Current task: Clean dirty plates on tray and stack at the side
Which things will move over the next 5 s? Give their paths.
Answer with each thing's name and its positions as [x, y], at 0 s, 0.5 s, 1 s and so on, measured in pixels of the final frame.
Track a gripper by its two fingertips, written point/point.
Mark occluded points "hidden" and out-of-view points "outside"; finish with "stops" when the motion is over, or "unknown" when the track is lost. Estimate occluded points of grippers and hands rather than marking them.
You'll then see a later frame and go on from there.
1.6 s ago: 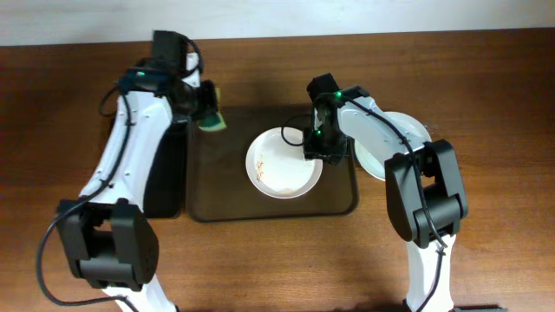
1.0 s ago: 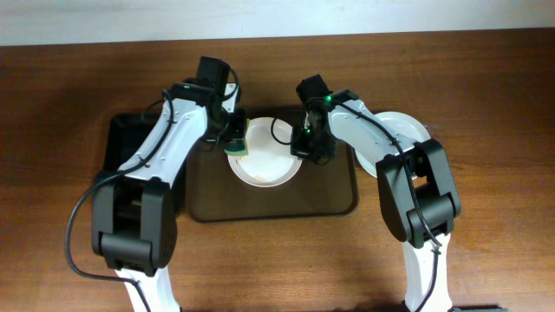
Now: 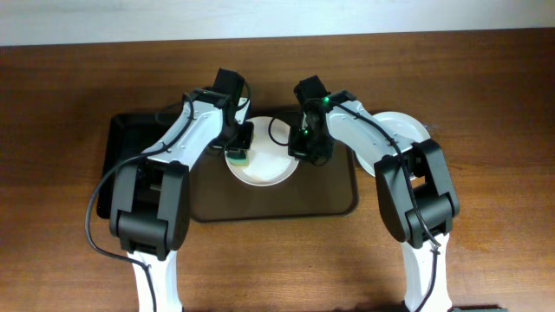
white plate: [262, 151] [262, 151] [262, 151] [262, 151] [264, 154] [288, 154] [321, 135] [345, 112] [381, 124] [388, 144] [388, 143]
green and yellow sponge: [238, 153] [239, 153] [240, 152] [242, 151] [232, 127] [217, 87] [218, 88] [218, 86] [218, 85] [207, 90] [182, 113]
robot's left gripper: [239, 146]/[239, 146] [262, 158]/[262, 158] [235, 145]/[235, 145] [242, 144]/[242, 144] [244, 129]/[244, 129] [217, 83]/[217, 83] [217, 82]/[217, 82] [217, 80]/[217, 80] [217, 80]/[217, 80] [216, 82]/[216, 82] [155, 89]/[155, 89]
robot's right gripper: [297, 158]/[297, 158] [297, 158]/[297, 158] [297, 158]/[297, 158] [297, 158]/[297, 158] [297, 158]/[297, 158] [333, 140]/[334, 140] [352, 130]/[352, 130] [368, 131]/[368, 131] [450, 130]/[451, 130] [415, 156]/[428, 164] [371, 113]/[393, 120]

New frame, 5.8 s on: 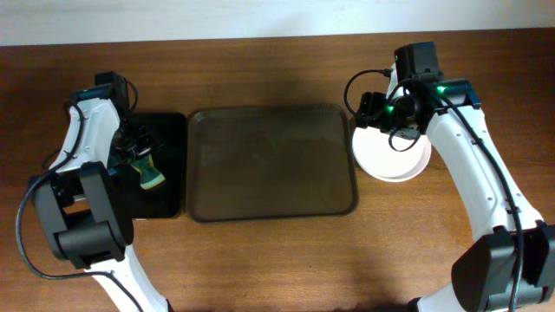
robot's left gripper: [126, 172]/[157, 155] [109, 116]/[151, 93] [109, 116]/[151, 93] [109, 116]/[151, 93] [109, 116]/[152, 93] [109, 117]/[152, 93] [109, 117]/[152, 93] [109, 117]/[152, 93] [107, 106]/[155, 89] [120, 180]/[168, 171] [130, 199]/[178, 197]
robot's right gripper: [357, 117]/[387, 124] [357, 117]/[388, 123] [367, 93]/[411, 95] [440, 137]/[508, 134] [396, 167]/[451, 156] [381, 190]/[428, 179] [372, 196]/[417, 183] stops

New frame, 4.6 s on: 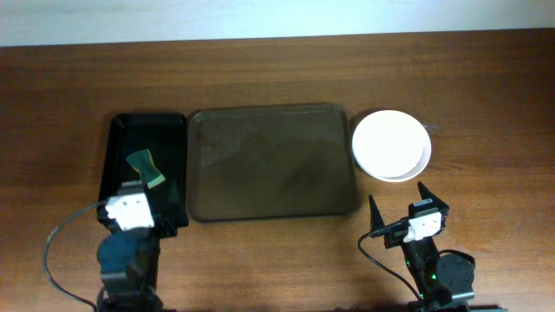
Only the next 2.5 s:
robot's left gripper: [124, 189]/[172, 183] [131, 201]/[179, 199] stops

